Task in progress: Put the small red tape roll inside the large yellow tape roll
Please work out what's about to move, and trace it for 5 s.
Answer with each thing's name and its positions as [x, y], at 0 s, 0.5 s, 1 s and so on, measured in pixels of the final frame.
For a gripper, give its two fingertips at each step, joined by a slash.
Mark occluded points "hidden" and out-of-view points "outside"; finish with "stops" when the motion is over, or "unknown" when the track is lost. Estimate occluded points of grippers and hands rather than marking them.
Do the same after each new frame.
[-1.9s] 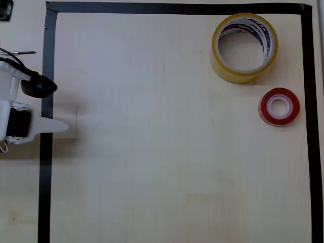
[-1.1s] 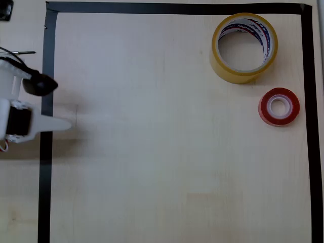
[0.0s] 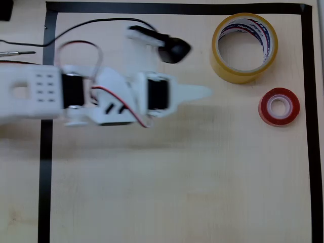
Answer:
gripper: [213, 91]/[213, 91] [240, 123]/[240, 124] [289, 128]/[289, 128] [286, 125]/[286, 125] [276, 120]/[276, 120] [264, 102]/[264, 102] [255, 106]/[255, 106] [246, 107]/[246, 107] [266, 102]/[266, 102] [266, 108]/[266, 108] [254, 121]/[254, 121]

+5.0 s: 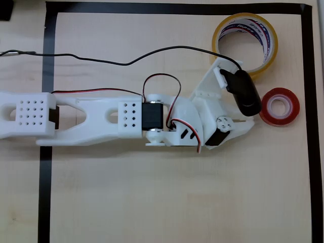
small red tape roll: [279, 107] [279, 107] [279, 107] [254, 107] [245, 107] [245, 107] [245, 107] [236, 103] [217, 120] [212, 125] [212, 125]
gripper: [254, 121]/[254, 121] [241, 115]/[241, 115] [238, 112]/[238, 112] [245, 103]/[245, 103] [240, 105]/[243, 108] [247, 110]/[248, 111] [240, 116]/[240, 116] [226, 107]/[226, 107] [206, 138]/[206, 139] [215, 113]/[215, 113] [217, 121]/[217, 121]

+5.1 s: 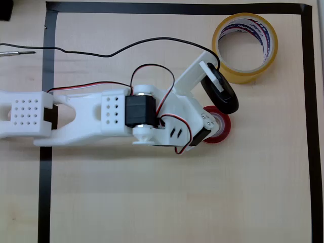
small red tape roll: [212, 125] [175, 121] hidden [161, 123] [161, 123] [161, 122] [161, 121] [159, 117] [156, 113] stops
gripper: [215, 122]/[215, 123] [173, 124]/[173, 124] [159, 124]/[159, 124] [163, 114]/[163, 114] [159, 113]/[177, 112] [160, 112]/[182, 110] [164, 109]/[164, 109] [159, 108]/[175, 105] [144, 106]/[163, 101] [145, 107]/[163, 100] [156, 103]/[175, 95]

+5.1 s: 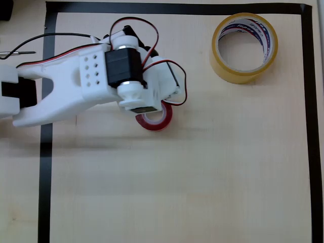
small red tape roll: [154, 113] [154, 113] [153, 115] [153, 113] [179, 80] [222, 59] [231, 50] [233, 51] stops
gripper: [159, 101]/[177, 93] [159, 110]/[176, 103] [155, 116]/[172, 111] [158, 116]/[164, 114] [189, 72]/[195, 68] [238, 47]/[243, 42] [243, 41]/[247, 36] [246, 39]/[253, 31] [233, 47]/[242, 39] [187, 59]/[194, 54] [148, 89]/[152, 88]

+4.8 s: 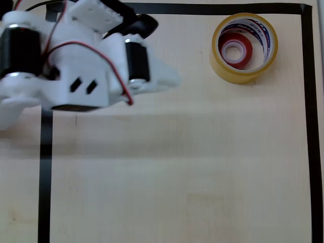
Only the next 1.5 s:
gripper: [170, 84]/[174, 83] [115, 104]/[120, 102] [76, 121]/[79, 120] [73, 131]/[73, 131]

